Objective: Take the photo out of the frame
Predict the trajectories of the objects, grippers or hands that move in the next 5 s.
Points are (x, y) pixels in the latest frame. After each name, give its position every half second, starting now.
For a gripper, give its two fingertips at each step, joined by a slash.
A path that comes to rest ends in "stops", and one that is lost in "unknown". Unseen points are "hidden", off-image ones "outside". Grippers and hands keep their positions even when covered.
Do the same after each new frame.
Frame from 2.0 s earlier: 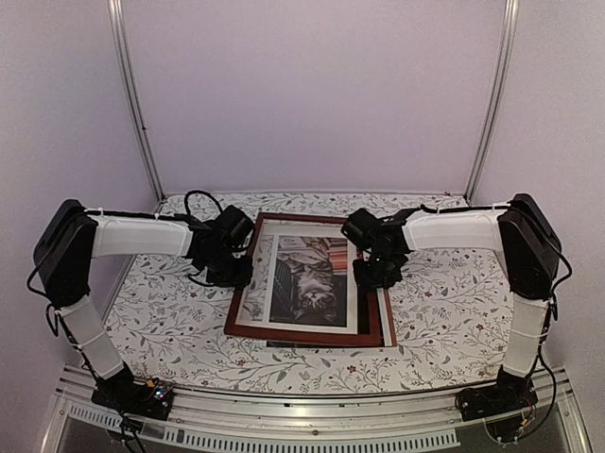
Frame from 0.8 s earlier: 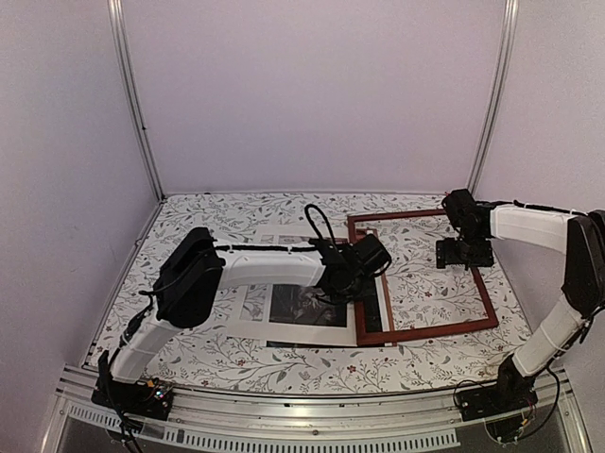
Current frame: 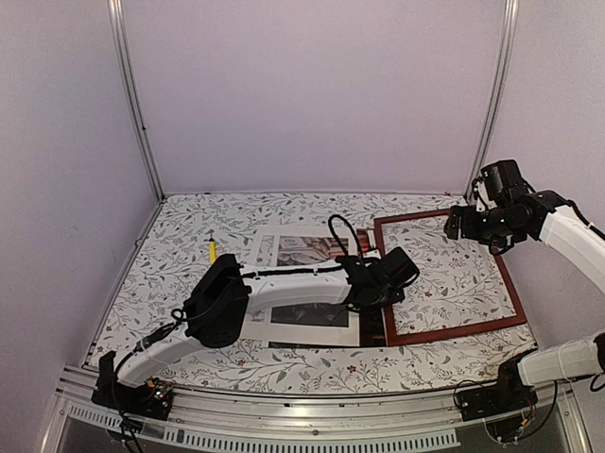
red-brown wooden frame: (440, 268) (447, 268) (452, 272) (455, 281) stops
robot's left gripper: (383, 293)/(390, 291) (390, 294)/(397, 291) (396, 300)/(404, 297) (398, 298)/(409, 294) (398, 292)/(413, 287) (347, 261)/(366, 253) (270, 271)/(290, 264) (238, 285)/(258, 280) (234, 292)/(253, 286) (241, 292)/(259, 286) (238, 295)/(256, 290)
robot's right gripper: (446, 228)/(481, 235) (442, 229)/(477, 235) (443, 231)/(478, 237) (442, 232)/(477, 238) (438, 234)/(472, 240) (422, 246)/(452, 253) (390, 263)/(418, 270) (356, 291)/(383, 300) (345, 297)/(372, 308) (339, 296)/(365, 306) (328, 291)/(353, 302)

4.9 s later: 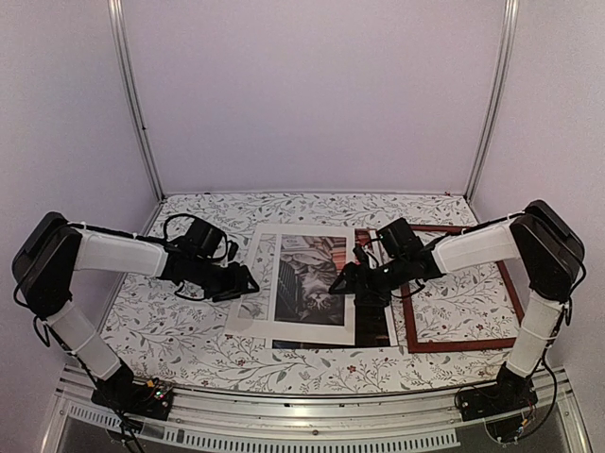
white mat with clear pane: (298, 278) (287, 275) (281, 273) stops
robot's left gripper: (240, 295)/(258, 289) (224, 293)/(242, 286) (218, 289)/(236, 282) (256, 283)/(273, 278) (265, 298)/(282, 293) (263, 304)/(281, 299) stops
robot's right gripper: (330, 292)/(355, 303) (317, 285)/(341, 296) (313, 282)/(338, 291) (346, 290)/(373, 300) (365, 308)/(392, 318) (373, 322)/(401, 333) (373, 332)/(401, 342) stops

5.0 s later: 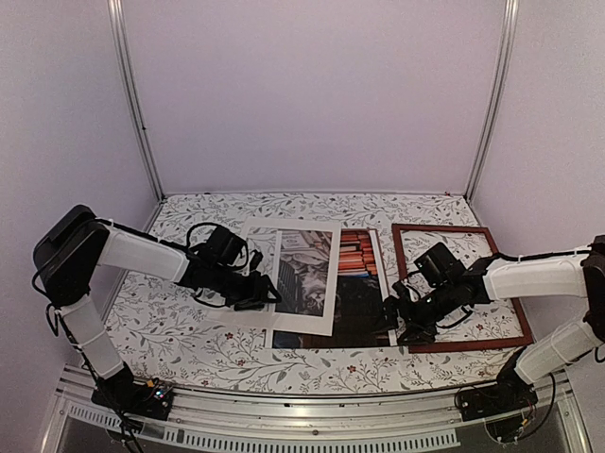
cat and books photo: (329, 286) (329, 286) (329, 286) (329, 286) (329, 286) (329, 286) (329, 286) (329, 285) (330, 279) (343, 243) (359, 198)
robot's left gripper: (264, 306)/(281, 301) (264, 305)/(281, 300) (264, 305)/(281, 301) (264, 305)/(281, 301) (265, 305)/(281, 300) (265, 305)/(281, 300) (265, 305)/(281, 300) (265, 305)/(281, 300) (264, 305)/(281, 300) (263, 304)/(280, 298) (275, 252)/(294, 248)
robot's right gripper: (370, 331)/(398, 343) (370, 331)/(398, 344) (371, 332)/(399, 344) (372, 332)/(400, 344) (371, 332)/(398, 344) (368, 330)/(393, 345) (371, 325)/(391, 342) (376, 323)/(387, 332) (383, 315)/(383, 315) (396, 269)/(397, 270) (408, 230)/(409, 230)

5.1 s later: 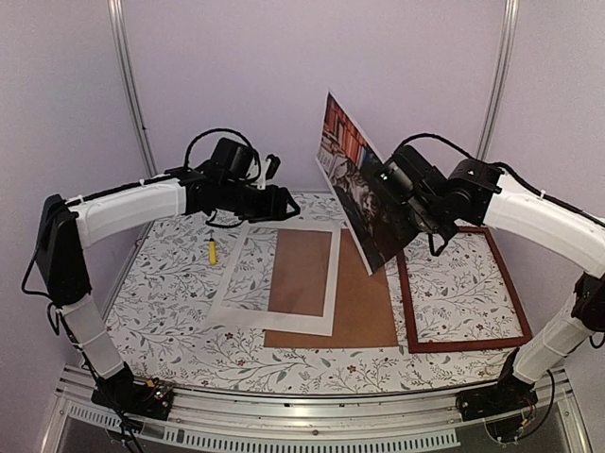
cat and books photo: (363, 185) (334, 191) (323, 211) (309, 208) (311, 211) (313, 213) (314, 215) (304, 231) (311, 275) (311, 280) (298, 277)
robot's left gripper: (280, 215)/(299, 213) (249, 107)/(277, 125) (307, 193)/(328, 217) (300, 179)/(320, 196) (306, 174)/(326, 189) (315, 178)/(317, 180) (301, 165)/(301, 165) (262, 206)/(262, 206) (266, 247)/(266, 247) (265, 257)/(265, 257) (256, 258)/(256, 258)
robot's right gripper: (410, 211)/(411, 211) (406, 170)/(407, 170) (387, 160)/(387, 159) (383, 150)/(384, 149) (379, 143)/(379, 142) (380, 142)/(381, 141) (364, 155)/(402, 120) (358, 143)/(405, 123) (354, 190)/(397, 176) (357, 197)/(399, 187) (353, 201)/(394, 192)

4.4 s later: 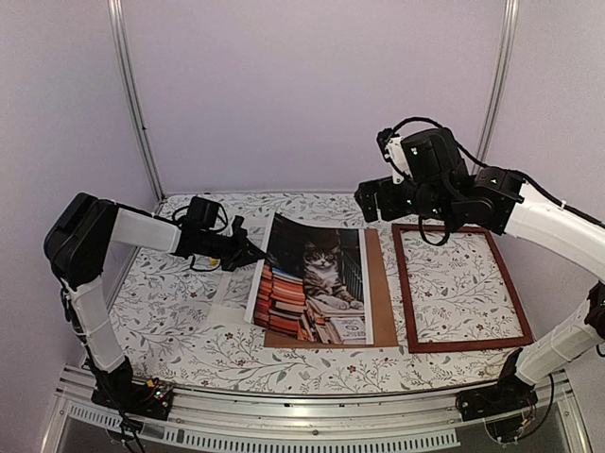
cat and books photo: (313, 280) (300, 278) (287, 275) (279, 276) (277, 275) stops
robot's left gripper: (265, 256)/(265, 256) (259, 258)/(259, 258) (240, 252)/(240, 252) (233, 255)/(233, 255) (232, 255)/(232, 255) (231, 255)/(231, 255) (228, 254)/(230, 253) (214, 255)/(237, 244) (212, 228)/(240, 219) (221, 206)/(250, 201) (210, 217)/(239, 216)
robot's right gripper: (357, 196)/(399, 185) (354, 201)/(395, 191) (352, 206)/(393, 197) (354, 215)/(394, 205) (355, 217)/(395, 207) (355, 217)/(394, 207) (355, 217)/(394, 207) (355, 217)/(394, 207) (356, 216)/(396, 207) (375, 205)/(414, 203) (405, 203)/(441, 207)

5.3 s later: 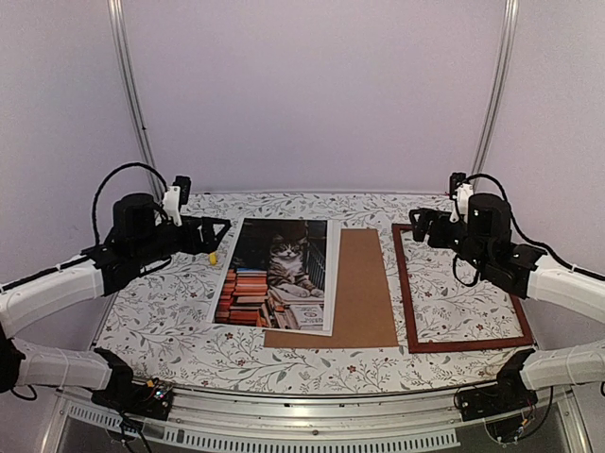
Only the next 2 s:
robot's left gripper: (202, 221)/(230, 224) (172, 236)/(205, 243) (148, 233)/(182, 235) (143, 237)/(176, 240) (136, 236)/(169, 235)
robot's right gripper: (412, 212)/(446, 216) (464, 229)/(495, 238) (469, 233)/(500, 239) (464, 229)/(496, 232) (464, 229)/(496, 232)

